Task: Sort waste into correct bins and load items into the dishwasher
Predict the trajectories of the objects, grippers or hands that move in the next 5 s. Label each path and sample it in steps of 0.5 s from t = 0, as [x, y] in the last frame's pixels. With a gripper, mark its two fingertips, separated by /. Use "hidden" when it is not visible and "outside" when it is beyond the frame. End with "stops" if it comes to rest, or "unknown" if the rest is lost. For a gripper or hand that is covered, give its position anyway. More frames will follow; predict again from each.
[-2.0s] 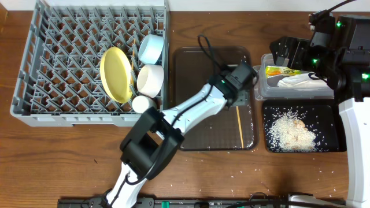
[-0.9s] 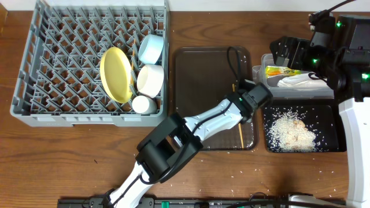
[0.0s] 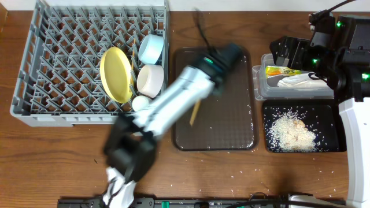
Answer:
wooden chopstick: [202, 94] hidden hidden [132, 70] stops
robot's left gripper: [202, 80]/[202, 80] [125, 31]/[126, 31] [121, 31]/[125, 32] [112, 37]/[130, 37] [114, 35]/[147, 36] [111, 54]/[145, 57] [92, 56]/[127, 53] [75, 107]/[107, 99] [82, 125]/[111, 116] [85, 129]/[114, 120] [85, 129]/[114, 120]

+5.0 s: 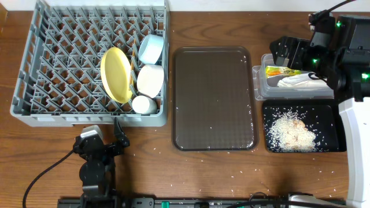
robot's right gripper: [272, 45]/[301, 50] [272, 45]/[301, 50] [278, 49]/[310, 53] [282, 71]/[318, 69] [271, 114]/[303, 113] [270, 118]/[301, 117] stops

